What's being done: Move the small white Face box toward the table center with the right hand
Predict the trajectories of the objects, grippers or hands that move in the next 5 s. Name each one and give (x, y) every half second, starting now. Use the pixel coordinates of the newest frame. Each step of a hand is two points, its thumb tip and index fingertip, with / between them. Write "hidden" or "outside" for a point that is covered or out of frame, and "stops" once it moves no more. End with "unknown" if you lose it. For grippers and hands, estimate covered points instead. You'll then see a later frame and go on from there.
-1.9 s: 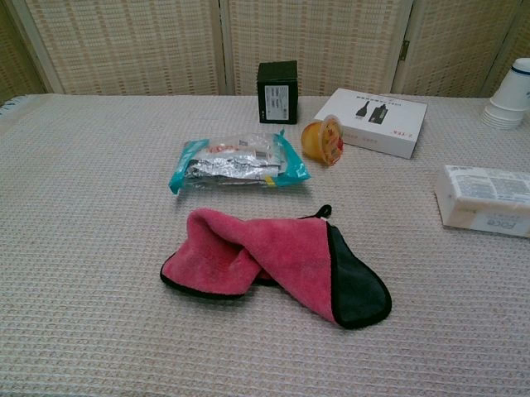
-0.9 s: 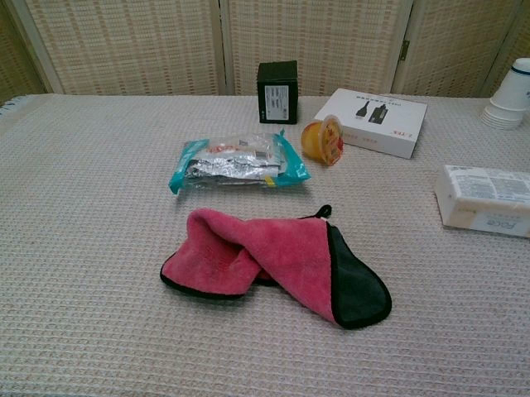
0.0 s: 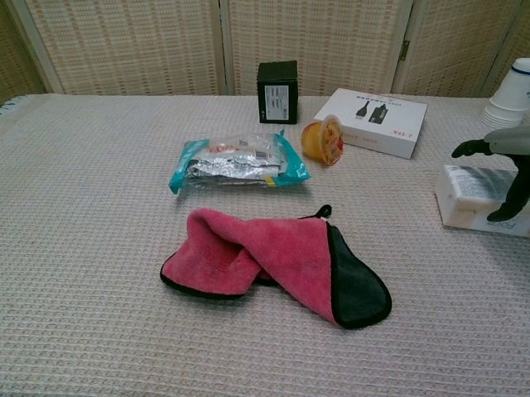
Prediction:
white and peach Face tissue pack: (493, 200) (493, 200) (492, 198) (481, 186) (463, 130) (488, 133) (474, 162) (474, 176) stops
right robot hand: (488, 218)/(452, 156) (485, 222)/(453, 162) (475, 214)/(451, 159) (458, 197)/(444, 143) (455, 125)/(463, 78) (497, 124)/(506, 81) (482, 155)/(488, 112) (481, 178)/(489, 130) (484, 198)/(503, 142) (485, 201)/(499, 139) (491, 158)/(481, 78)

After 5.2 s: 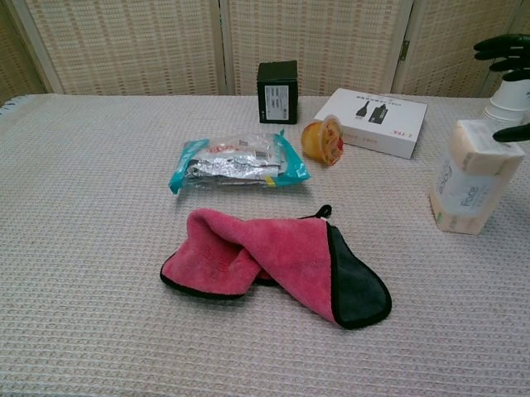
white and peach Face tissue pack: (475, 175) (477, 176) (477, 176) (477, 176) (477, 176) (478, 175) (464, 147) (455, 94) (440, 143) (429, 170) (437, 178)
right robot hand: (494, 136)/(474, 48) (510, 158)/(473, 82) (506, 177)/(462, 113) (505, 172)/(464, 112) (503, 164)/(467, 113) (495, 160)/(466, 121) (489, 135)/(467, 94) (497, 88)/(493, 49) (479, 142)/(470, 103) (469, 172)/(458, 131) (476, 189)/(461, 142)

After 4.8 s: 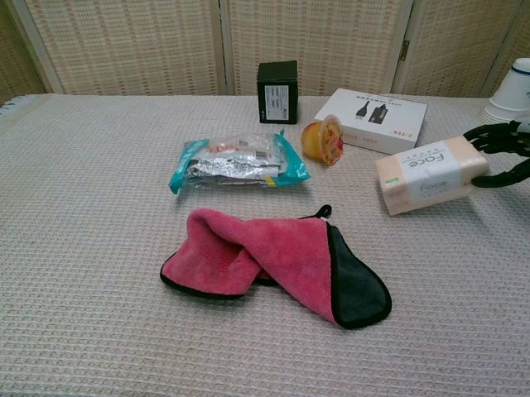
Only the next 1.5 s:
white and peach Face tissue pack: (431, 175) (446, 184) stops
right robot hand: (472, 181)/(461, 138) (483, 200)/(460, 148) (498, 204)/(465, 146) outside

